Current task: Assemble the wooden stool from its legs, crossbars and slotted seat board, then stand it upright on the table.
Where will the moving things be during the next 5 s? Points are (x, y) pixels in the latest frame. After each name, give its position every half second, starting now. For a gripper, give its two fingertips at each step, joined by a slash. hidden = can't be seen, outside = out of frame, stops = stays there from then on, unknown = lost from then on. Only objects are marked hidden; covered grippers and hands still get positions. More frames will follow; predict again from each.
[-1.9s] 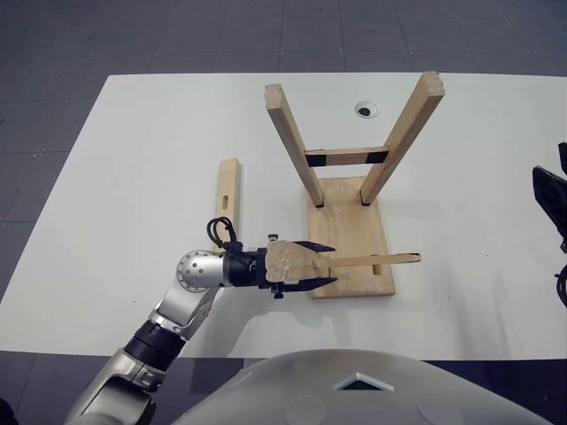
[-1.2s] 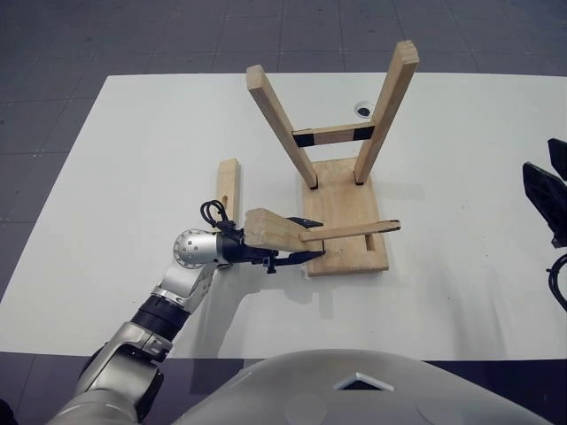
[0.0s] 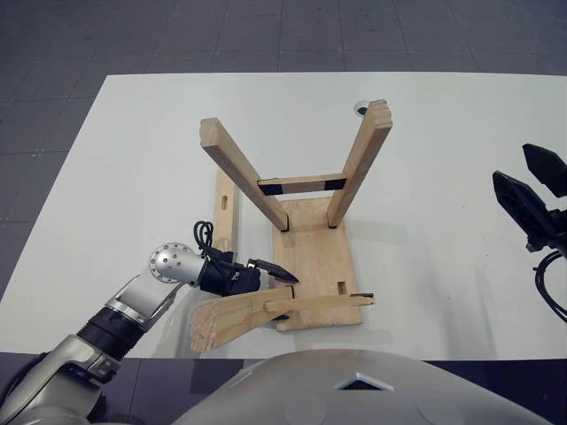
partly assembled wooden stool: (299, 240) (307, 248) (310, 250) (310, 250) (311, 250) (312, 250) (330, 236) (366, 191) stops
left gripper: (299, 282)/(290, 317) (294, 262)/(282, 317) (284, 257)/(273, 312) (267, 249)/(260, 307) (264, 249)/(261, 308) (271, 255)/(271, 313) (270, 257)/(270, 315) (269, 241)/(274, 306) (291, 172)/(315, 275) (383, 114)/(415, 278) (436, 51)/(474, 263)
right gripper: (494, 172)/(524, 145) (479, 182)/(511, 152) (408, 267)/(436, 219) (394, 301)/(411, 245) (364, 313)/(376, 257) (324, 312)/(336, 261) (324, 262)/(345, 220) (353, 225)/(383, 190) (359, 232)/(390, 197) (356, 242)/(386, 206) (350, 247)/(381, 210)

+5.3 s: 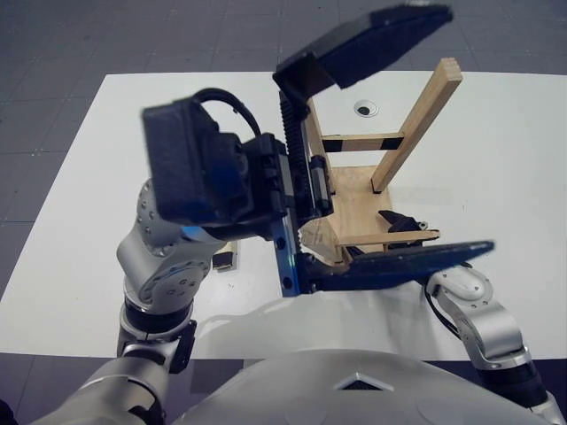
slotted wooden leg: (226, 213) (226, 213) (226, 213) (226, 213) (226, 213) (226, 213) (226, 213) (224, 214) (198, 213) (163, 53) (222, 63)
left gripper: (452, 12)/(494, 245) (435, 90)/(471, 271) (408, 109)/(445, 258) (261, 40)/(322, 124) (94, 0)/(180, 16) (137, 115)/(209, 125) (180, 217)/(237, 218) (188, 223)/(234, 223) (180, 223)/(209, 222) (147, 61)/(181, 66) (203, 77)/(229, 111)
right gripper: (346, 247)/(378, 212) (343, 247)/(374, 209) (341, 247)/(371, 208) (350, 245)/(382, 209) (377, 230)/(419, 204) (422, 208)/(477, 195) (446, 198)/(508, 192) (439, 197)/(501, 190) (483, 159)/(553, 154) (462, 67)/(511, 17) (326, 125)/(354, 45)

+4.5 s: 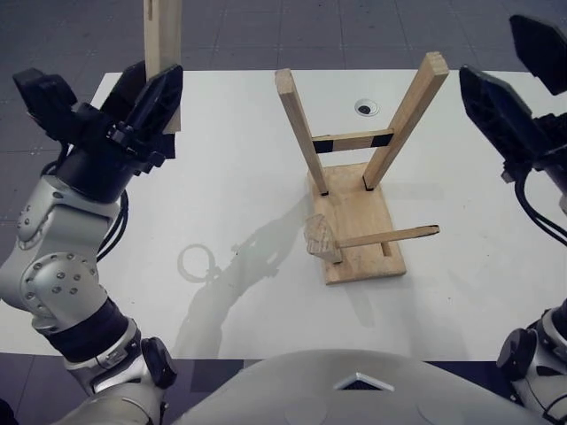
slotted wooden leg: (163, 53) (222, 63) (262, 69) (276, 70) (289, 65) (339, 60) (487, 79) (533, 169) (506, 197) (490, 207) (474, 217)
left gripper: (147, 61)/(181, 66) (203, 77)/(229, 111) (237, 91)/(254, 139) (243, 101)/(262, 149) (231, 80)/(250, 123) (213, 59)/(230, 108) (209, 123)/(228, 205) (232, 166)/(243, 247) (238, 174)/(246, 256) (238, 176)/(246, 259) (238, 177)/(246, 262)
right gripper: (462, 67)/(511, 17) (326, 125)/(354, 45) (235, 147)/(253, 43) (203, 136)/(215, 59) (215, 108)/(222, 61) (276, 74)/(281, 39) (441, 73)/(447, 45) (489, 175)/(493, 144) (431, 230)/(430, 200) (417, 237)/(417, 207) (404, 243)/(404, 214)

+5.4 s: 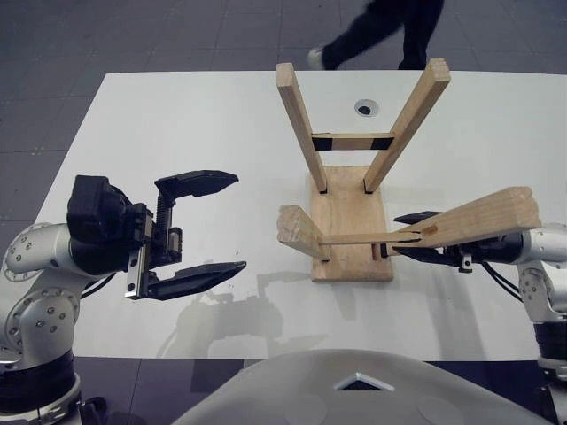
slotted wooden leg: (461, 226) (458, 227) (456, 229) (455, 230) (455, 230) (453, 233) (451, 237) (442, 237) (438, 238) stops
left gripper: (238, 179)/(246, 264) (238, 178)/(246, 263) (238, 177)/(246, 263) (238, 176)/(245, 262) (238, 175)/(245, 261) (237, 174)/(245, 262) (236, 174)/(244, 264) (237, 177)/(245, 267) (227, 142)/(256, 238) (254, 125)/(294, 204) (309, 137)/(347, 182)
right gripper: (392, 249)/(393, 220) (389, 250)/(390, 221) (386, 251)/(388, 222) (383, 252)/(385, 223) (382, 253)/(385, 224) (381, 255)/(384, 227) (380, 257)/(383, 229) (376, 257)/(378, 230) (375, 257)/(378, 230) stops

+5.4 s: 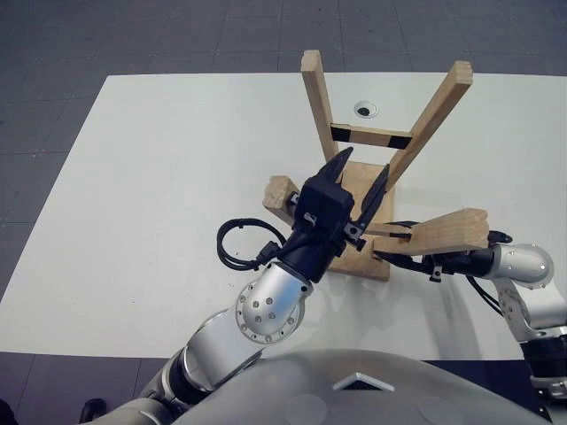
partly assembled wooden stool: (358, 183) (360, 180) (362, 178) (364, 176) (361, 178) (360, 179) (359, 178) (346, 172) (339, 169) (336, 168) (343, 174)
slotted wooden leg: (434, 236) (433, 235) (432, 234) (431, 234) (427, 234) (427, 234) (425, 231) (413, 217) (407, 209) (405, 205) (411, 219)
left gripper: (353, 147)/(389, 164) (363, 135)/(398, 155) (373, 123)/(407, 145) (377, 122)/(408, 145) (355, 163)/(379, 177) (347, 182)/(374, 192) (330, 161)/(372, 171) (246, 46)/(318, 49) (211, 52)/(275, 54) (208, 138)/(239, 144) (228, 170)/(248, 181)
right gripper: (373, 251)/(377, 225) (372, 251)/(377, 224) (371, 250)/(377, 223) (370, 249)/(376, 222) (369, 249)/(375, 223) (369, 249)/(374, 223) (368, 247)/(373, 221) (359, 237)/(365, 211) (356, 232)/(363, 205) (357, 231)/(363, 202) (367, 247)/(368, 213)

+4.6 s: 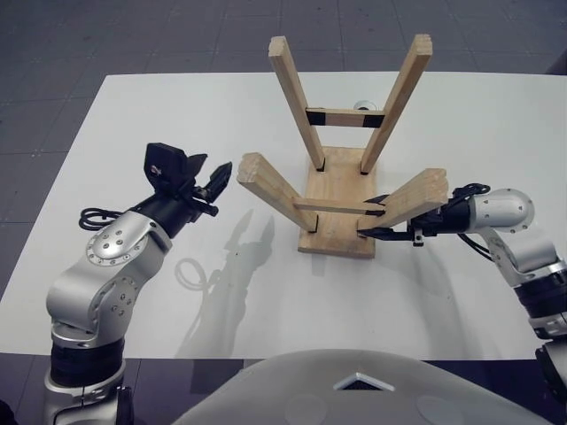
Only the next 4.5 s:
partly assembled wooden stool: (336, 167) (345, 176) (349, 179) (349, 179) (349, 179) (349, 179) (349, 179) (349, 173) stops
slotted wooden leg: (405, 205) (412, 222) (415, 229) (415, 228) (415, 228) (415, 228) (415, 228) (402, 227) stops
left gripper: (207, 155)/(232, 162) (233, 173)/(252, 186) (243, 191)/(262, 204) (242, 206)/(261, 219) (248, 213)/(265, 226) (257, 214)/(274, 226) (257, 215)/(274, 227) (256, 216)/(274, 228) (260, 219)/(278, 229) (265, 236)/(281, 251)
right gripper: (357, 231)/(363, 202) (369, 251)/(369, 216) (387, 265)/(386, 223) (434, 208)/(473, 168) (432, 148)/(501, 93) (387, 115)/(462, 29) (474, 19)/(563, 0) (330, 177)/(388, 114) outside (458, 96)/(512, 83)

